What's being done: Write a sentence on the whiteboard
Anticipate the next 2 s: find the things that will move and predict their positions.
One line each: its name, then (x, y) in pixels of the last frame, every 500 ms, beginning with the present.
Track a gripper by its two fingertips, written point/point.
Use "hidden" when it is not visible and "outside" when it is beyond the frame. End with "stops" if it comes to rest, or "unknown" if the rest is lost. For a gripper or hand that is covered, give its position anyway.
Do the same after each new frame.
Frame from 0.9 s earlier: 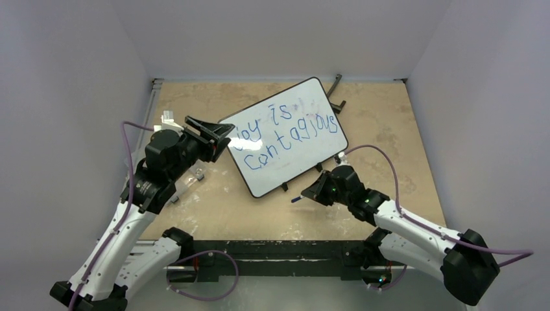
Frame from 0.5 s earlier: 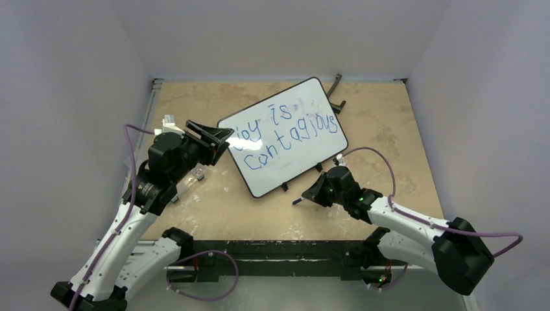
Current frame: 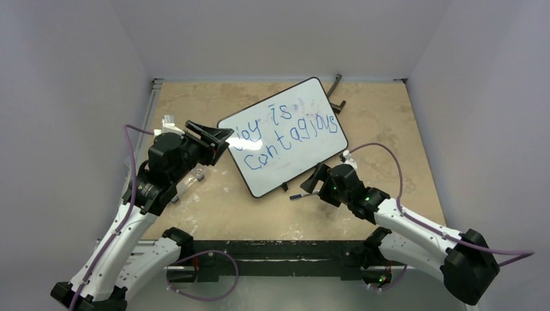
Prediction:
robot's left gripper: (227, 142)/(231, 130) (204, 139)/(220, 122) (176, 131)/(203, 121) (162, 139)/(194, 136) unknown
robot's right gripper: (302, 185)/(319, 194) (310, 162)/(332, 166) (332, 153)/(352, 154) (342, 160)/(363, 163) unknown

